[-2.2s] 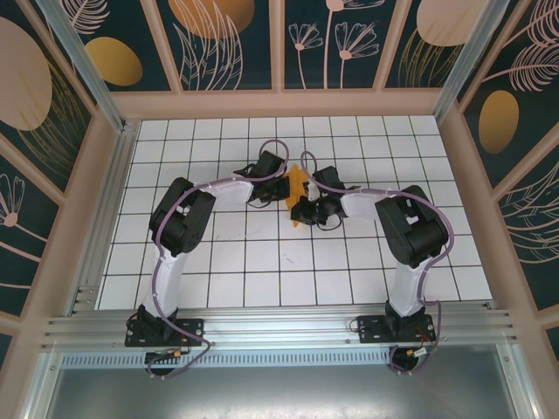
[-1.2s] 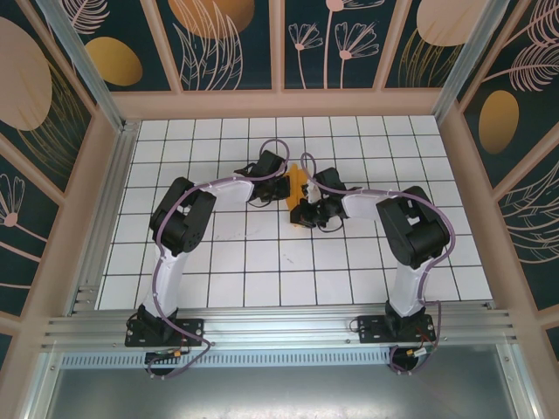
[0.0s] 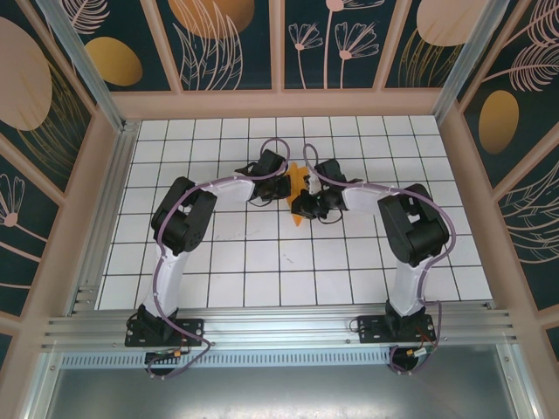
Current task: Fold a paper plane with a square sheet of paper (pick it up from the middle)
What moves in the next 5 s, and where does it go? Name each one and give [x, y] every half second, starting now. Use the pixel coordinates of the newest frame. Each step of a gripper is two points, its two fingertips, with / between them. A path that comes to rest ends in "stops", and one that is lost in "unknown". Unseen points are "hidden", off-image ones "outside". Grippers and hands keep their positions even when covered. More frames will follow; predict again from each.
robot's right gripper: [292, 212]/[294, 213] [296, 225]/[298, 226] [293, 207]/[295, 208] [294, 211]/[296, 212] [294, 211]/[295, 212] [294, 212]/[295, 212] [293, 211]/[295, 212] [298, 188]/[299, 188] [295, 190]/[296, 190] [292, 184]/[293, 184] [299, 189]/[300, 190]

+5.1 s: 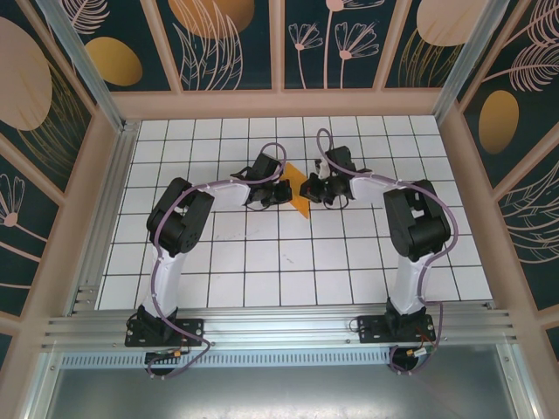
robot's left gripper: [289, 197]/[289, 197] [289, 197]/[290, 197] [297, 192]/[298, 191] [295, 194]/[296, 194] [291, 190]/[294, 189] [289, 180]/[291, 179] [272, 161]/[276, 159] [284, 164]/[289, 163] [298, 184]/[300, 184] [297, 187]/[300, 186] [287, 172]/[290, 171]
robot's right gripper: [300, 194]/[300, 195] [300, 210]/[301, 210] stops

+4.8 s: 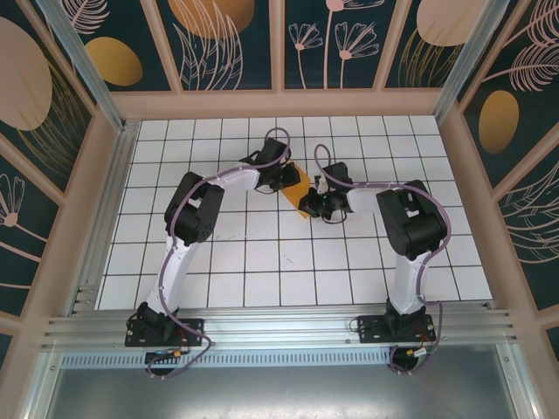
orange folded paper: [293, 185] [293, 185] [292, 186] [292, 189] [292, 189] [292, 187] [292, 172] [281, 162] [277, 164] [274, 171] [269, 178]
robot's left gripper: [293, 180]/[296, 179] [287, 166]/[289, 165] [286, 158]/[290, 156] [271, 150]/[277, 148] [243, 150]/[257, 144] [221, 183]/[236, 173] [222, 185]/[238, 173] [245, 186]/[256, 175] [262, 180]/[268, 168] [261, 181]/[265, 175] [257, 182]/[257, 182]
robot's right gripper: [299, 212]/[300, 213] [299, 213]/[300, 213] [299, 212]/[300, 213] [296, 209]/[301, 212] [290, 187]/[303, 187] [295, 194]/[298, 194] [300, 176]/[301, 176] [282, 169]/[283, 169] [279, 171]/[279, 172] [277, 177]/[277, 177] [275, 179]/[279, 184]

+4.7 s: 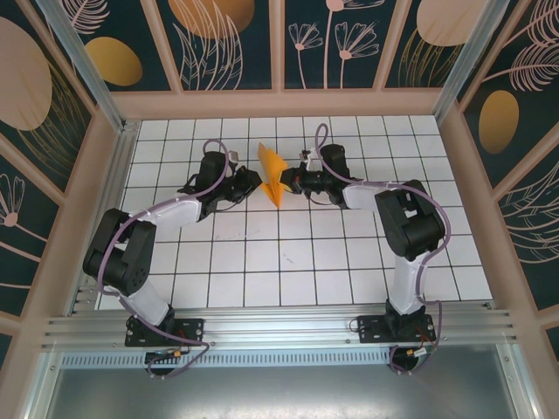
orange folded paper: [273, 174] [265, 181] [257, 186] [249, 190] [245, 192] [245, 192] [248, 191] [266, 189] [285, 186] [281, 199] [286, 193]
robot's left gripper: [261, 181]/[262, 180] [247, 179]/[248, 179] [254, 186]/[254, 186] [248, 197]/[251, 197] [229, 187]/[243, 176] [222, 197]/[236, 193] [230, 198]/[238, 197] [249, 188]/[249, 188] [274, 190]/[275, 190] [268, 204]/[269, 204] [272, 199]/[272, 199]
robot's right gripper: [276, 180]/[276, 181] [278, 177]/[287, 188] [304, 176]/[316, 188] [299, 181]/[312, 191] [270, 185]/[277, 188] [258, 185]/[265, 188] [258, 187]/[266, 189] [287, 178]/[293, 182] [304, 181]/[310, 185] [294, 188]/[298, 189] [296, 201]/[301, 204]

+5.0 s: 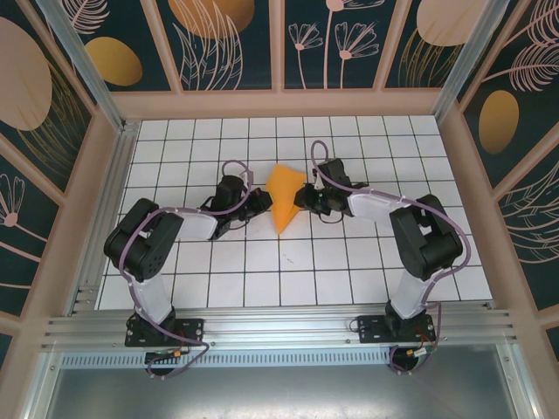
orange folded paper: [286, 193] [286, 193] [286, 194] [291, 178] [277, 193] [277, 199] [281, 203] stops
robot's left gripper: [272, 200]/[272, 199] [274, 182]/[274, 182] [277, 198]/[277, 197] [284, 184]/[284, 184] [264, 204]/[264, 203] [267, 204]/[267, 203] [270, 209]/[271, 209] stops
robot's right gripper: [296, 201]/[301, 204] [299, 188]/[305, 191] [298, 193]/[303, 196] [297, 193]/[302, 195] [295, 187]/[300, 189] [279, 197]/[283, 198] [285, 212]/[288, 213] [285, 214]/[288, 215] [285, 218]/[289, 220] [282, 210]/[287, 212] [287, 218]/[290, 219]

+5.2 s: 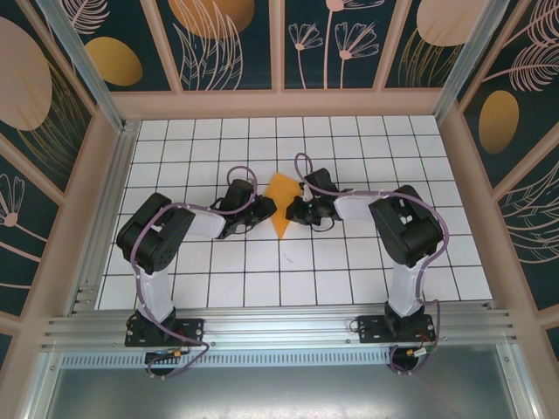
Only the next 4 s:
robot's left gripper: [271, 209]/[275, 207] [275, 203]/[277, 202] [282, 203]/[286, 201] [286, 201]/[290, 198] [286, 199]/[292, 194] [283, 205]/[290, 200] [275, 210]/[286, 207] [272, 211]/[283, 209] [278, 216]/[280, 215]

